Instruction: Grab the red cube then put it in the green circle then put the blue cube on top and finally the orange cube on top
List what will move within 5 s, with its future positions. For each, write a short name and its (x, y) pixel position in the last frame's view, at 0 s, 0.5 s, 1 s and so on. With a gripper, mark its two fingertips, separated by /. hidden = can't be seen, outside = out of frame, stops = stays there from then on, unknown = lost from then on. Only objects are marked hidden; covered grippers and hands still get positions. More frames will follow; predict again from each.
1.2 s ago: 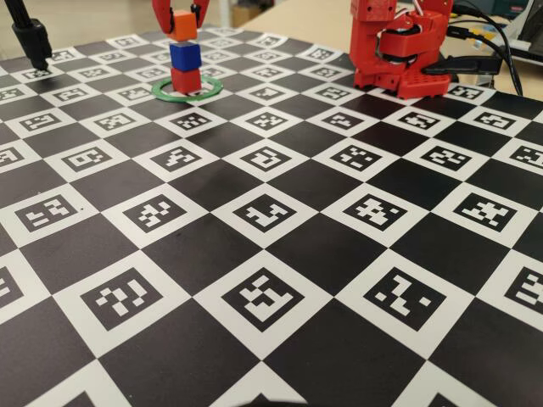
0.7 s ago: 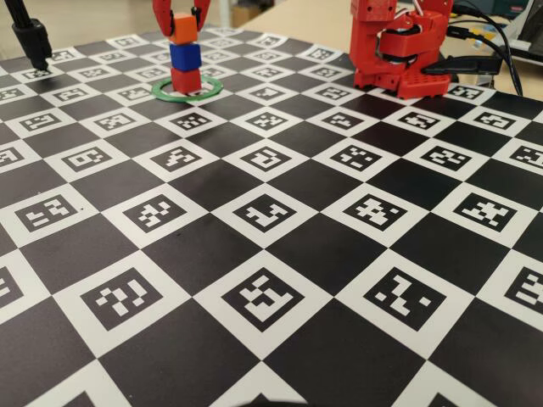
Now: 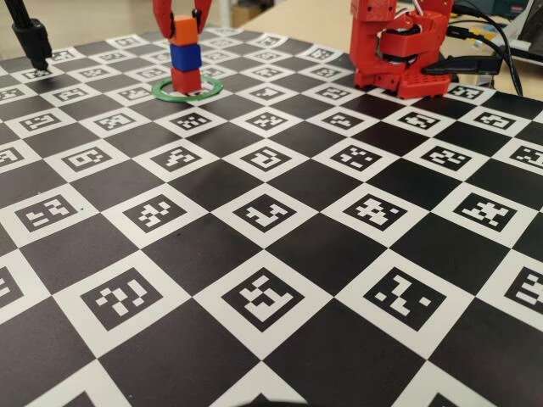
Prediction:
red robot gripper: (168, 38)/(199, 33) (131, 32)/(199, 33) outside outside outside outside (298, 75)/(294, 74) (311, 90)/(306, 89) (324, 105)/(317, 104) stops

